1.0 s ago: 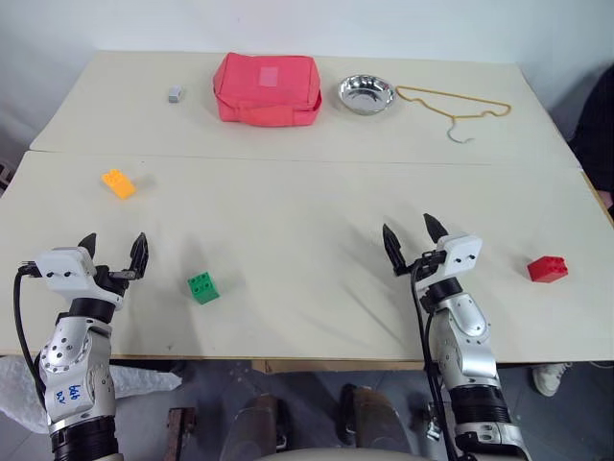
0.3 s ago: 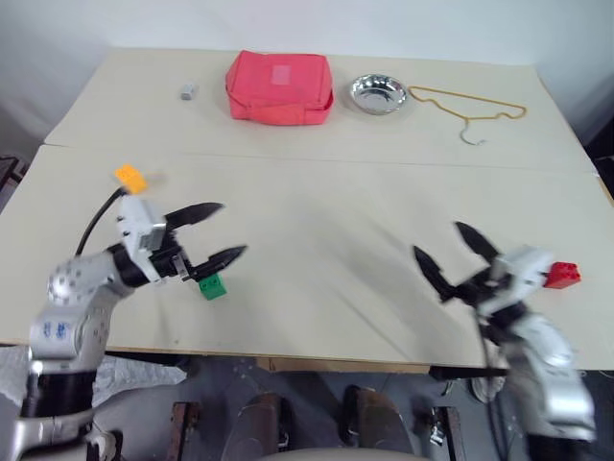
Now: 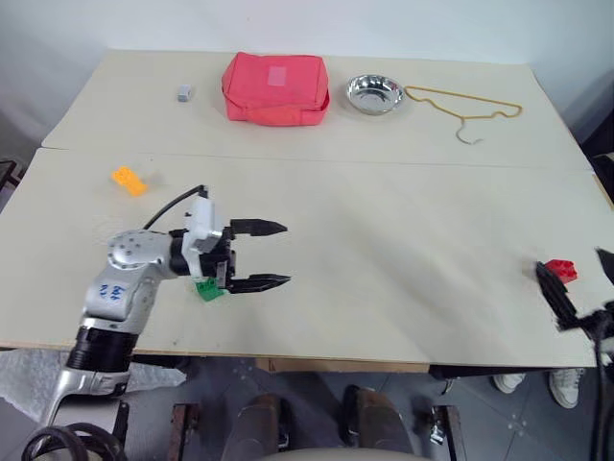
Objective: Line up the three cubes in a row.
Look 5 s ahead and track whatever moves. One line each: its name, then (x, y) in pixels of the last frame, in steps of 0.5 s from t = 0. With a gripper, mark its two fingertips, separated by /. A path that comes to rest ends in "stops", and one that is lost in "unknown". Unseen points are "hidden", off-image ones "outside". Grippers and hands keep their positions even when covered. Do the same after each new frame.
red toy block: (557, 272) (558, 272) (536, 273) (463, 260) (390, 246) (353, 241) (355, 241) (350, 241) (366, 243) stops
green toy block: (209, 285) (211, 285) (215, 283) (212, 284) (209, 285) (203, 288) (205, 286) (201, 287) (278, 227) (301, 235) (304, 237)
yellow toy block: (129, 181) (130, 180) (136, 177) (131, 178) (127, 179) (118, 182) (123, 181) (116, 185) (139, 176) (133, 177) (132, 176)
left gripper: (288, 229)/(292, 278) (298, 233)/(302, 281) (290, 225)/(299, 274) (274, 226)/(285, 273) (259, 226)/(271, 273) (225, 210)/(246, 255) (118, 275)/(144, 305) (200, 269)/(212, 295) (279, 214)/(285, 237) (304, 225)/(307, 244) (217, 234)/(238, 246)
right gripper: (536, 262)/(596, 249) (550, 272)/(602, 265) (527, 266)/(570, 257) (456, 260)/(483, 245) (385, 254)/(396, 234) (352, 262)/(348, 225) (396, 271)/(399, 222) (400, 288)/(403, 238) (407, 282)/(420, 235) (400, 288)/(417, 240) (384, 279)/(401, 230)

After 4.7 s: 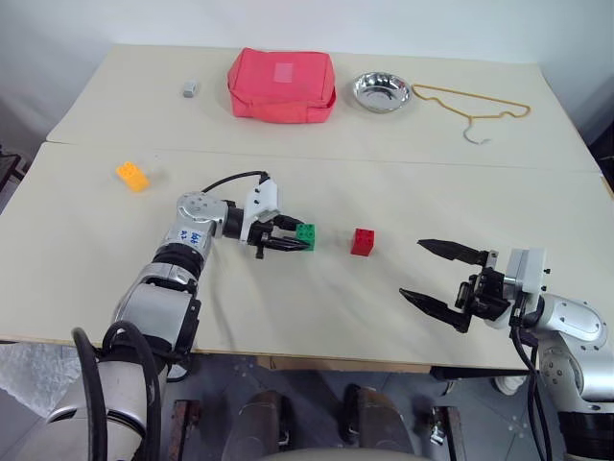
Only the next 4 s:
yellow toy block: (132, 176) (131, 176) (144, 174) (142, 174) (140, 174) (155, 171) (209, 194) (240, 237) (241, 237)
left gripper: (308, 227)/(311, 245) (157, 239)/(189, 247) (41, 245)/(91, 240) (76, 209)/(116, 204) (112, 172)/(140, 168) (144, 166)/(163, 171) (201, 184)/(213, 201) (238, 225)/(241, 249) (237, 215)/(239, 252)
right gripper: (399, 289)/(416, 241) (375, 272)/(391, 223) (355, 261)/(371, 213) (353, 262)/(368, 215) (351, 263)/(366, 217) (360, 268)/(377, 223) (383, 277)/(402, 234) (395, 283)/(415, 241) (397, 290)/(415, 247)

